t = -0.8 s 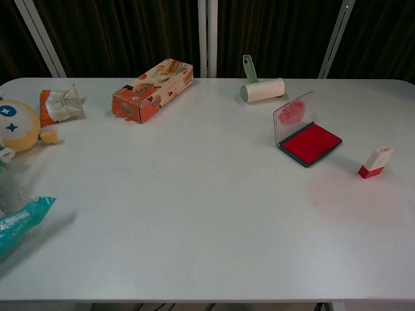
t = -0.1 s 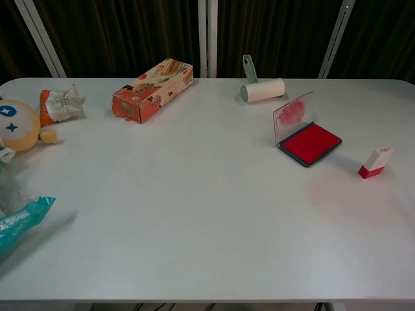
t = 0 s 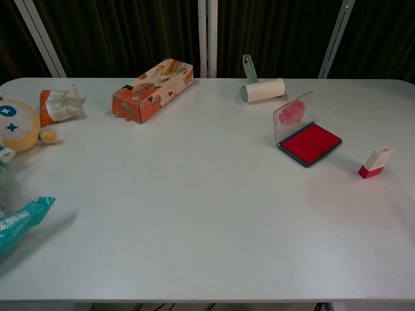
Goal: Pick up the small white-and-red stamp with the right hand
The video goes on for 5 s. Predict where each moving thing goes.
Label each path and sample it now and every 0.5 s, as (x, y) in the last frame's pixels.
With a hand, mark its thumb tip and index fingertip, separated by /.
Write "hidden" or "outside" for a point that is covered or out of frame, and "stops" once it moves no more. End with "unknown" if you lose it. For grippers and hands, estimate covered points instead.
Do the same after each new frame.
small white-and-red stamp: (375, 163) (375, 163) (375, 163) (375, 163) (375, 163) (376, 162) (378, 159) (359, 140) (327, 128) (316, 133) (315, 130)
right robot hand: outside outside (395, 166)/(368, 131) (386, 168)/(365, 140) (378, 168)/(366, 149) (376, 167)/(369, 154) (376, 164)/(372, 153) (357, 144)/(353, 134) (325, 131)/(320, 121) (314, 137)/(309, 127) (313, 133)/(307, 122)

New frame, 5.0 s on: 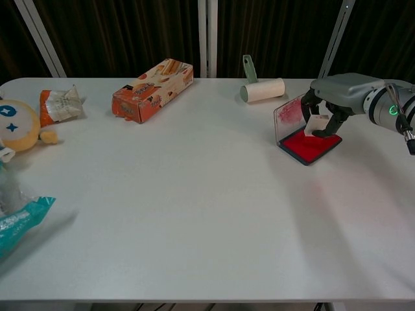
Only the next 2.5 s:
small white-and-red stamp: (315, 130) (341, 147) (356, 165) (353, 175) stops
right robot hand: (313, 133)/(307, 122) (340, 151)/(335, 140) (355, 170)/(350, 159) (354, 179)/(342, 167) (359, 177)/(331, 150) (367, 178)/(329, 132)

